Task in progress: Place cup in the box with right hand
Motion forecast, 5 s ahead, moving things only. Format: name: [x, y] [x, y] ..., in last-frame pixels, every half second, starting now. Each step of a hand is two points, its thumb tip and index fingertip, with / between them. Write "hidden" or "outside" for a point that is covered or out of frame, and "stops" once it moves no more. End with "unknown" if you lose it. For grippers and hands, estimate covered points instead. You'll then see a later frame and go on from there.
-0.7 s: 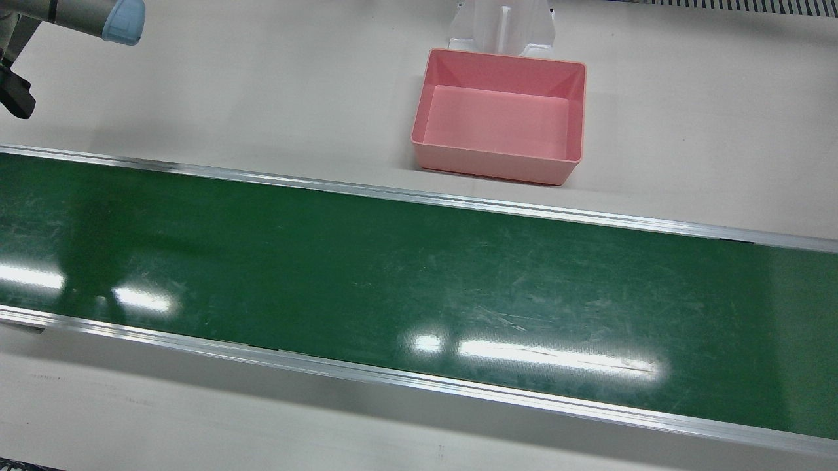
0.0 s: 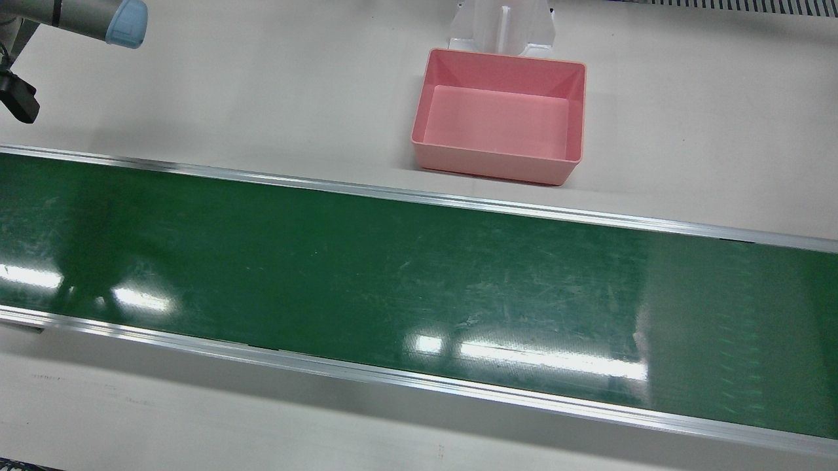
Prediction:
light blue plastic cup: hidden hidden hidden [771, 331] [680, 317] [589, 304] [502, 291] [420, 280] [339, 269] [263, 259] [194, 250]
white five-fingered robot hand: outside outside outside [50, 199]/[2, 289] [62, 190]/[6, 290] [74, 181]/[11, 291] [87, 176]/[20, 292] [101, 177]/[37, 292] [116, 179]/[53, 292] [127, 182]/[67, 291] [134, 188]/[80, 290]

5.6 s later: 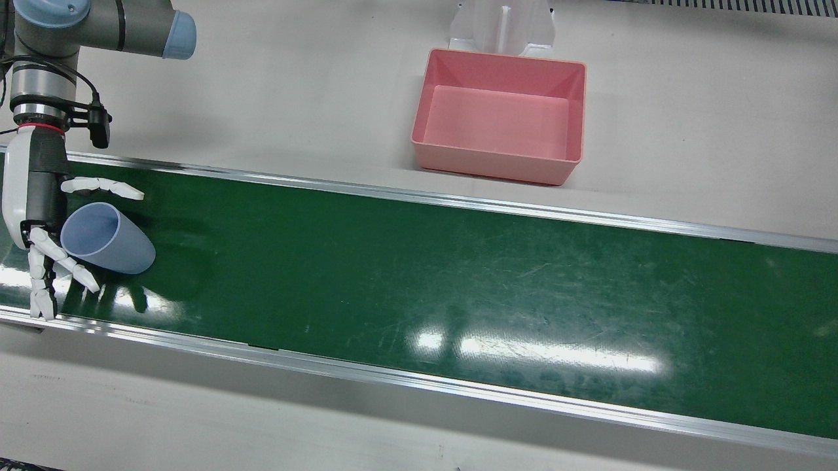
light blue plastic cup: [109, 238] [64, 219] [70, 187] [202, 125] [334, 63] [430, 24] [460, 24] [460, 66] [456, 114] [454, 141] [454, 142]
white five-fingered robot hand: [143, 196]/[97, 289] [94, 191]/[62, 267] [98, 171]/[79, 232] [228, 115]/[224, 164] [359, 59]/[370, 97] [449, 21]/[474, 52] [467, 14]/[503, 48] [467, 12]/[506, 47] [465, 11]/[506, 47] [463, 10]/[505, 47] outside

